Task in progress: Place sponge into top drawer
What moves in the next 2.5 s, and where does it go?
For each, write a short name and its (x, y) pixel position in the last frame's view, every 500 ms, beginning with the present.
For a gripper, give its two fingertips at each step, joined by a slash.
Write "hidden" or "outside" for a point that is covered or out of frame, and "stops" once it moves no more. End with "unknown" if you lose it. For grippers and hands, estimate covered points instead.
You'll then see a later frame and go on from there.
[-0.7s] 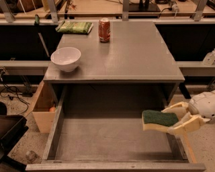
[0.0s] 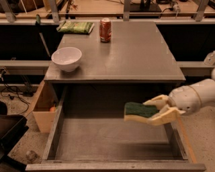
green and yellow sponge: (141, 113) (130, 113) (118, 117) (108, 119) stops
robot gripper: (143, 104)/(148, 121) (134, 104)/(136, 122) (122, 109)/(123, 127) (114, 111)/(112, 129) (114, 110)/(111, 128) (113, 110)/(110, 130)

